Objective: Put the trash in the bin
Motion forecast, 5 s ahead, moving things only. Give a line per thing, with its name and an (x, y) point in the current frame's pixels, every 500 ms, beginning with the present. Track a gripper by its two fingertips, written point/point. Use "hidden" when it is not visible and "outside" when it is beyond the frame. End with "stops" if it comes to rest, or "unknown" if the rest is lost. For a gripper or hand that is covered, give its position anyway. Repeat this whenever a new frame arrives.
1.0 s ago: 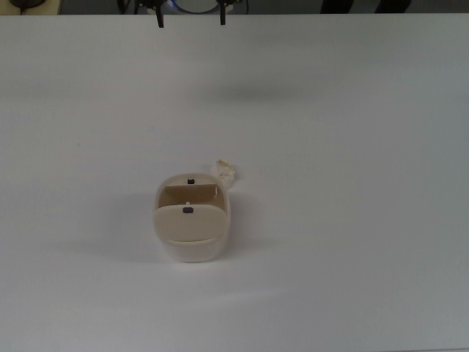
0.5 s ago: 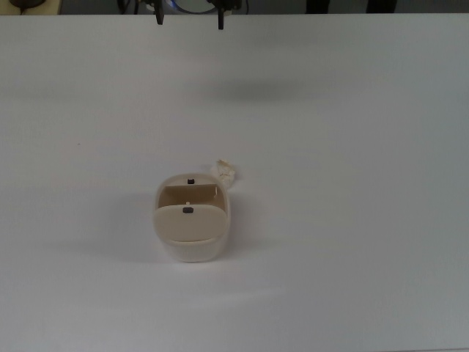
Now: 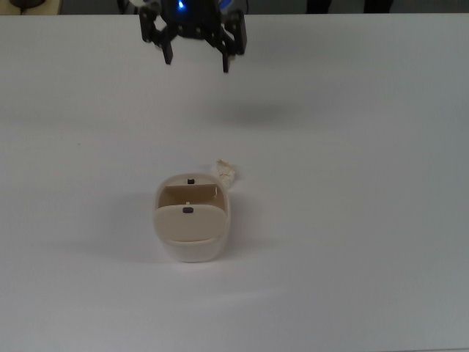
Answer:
crumpled white paper ball: (223, 174) (223, 174) (223, 174) (223, 174) (216, 173) (212, 151) (196, 139) (195, 181) hidden hidden hidden
gripper: (174, 64)/(225, 72) (211, 120)/(254, 134) (203, 147)/(242, 165) (199, 164)/(236, 180) (208, 175)/(227, 183) (207, 163)/(222, 168) (186, 139)/(202, 145) (183, 175)/(206, 182) (173, 172)/(220, 187) (159, 111)/(211, 122) (161, 65)/(216, 68)

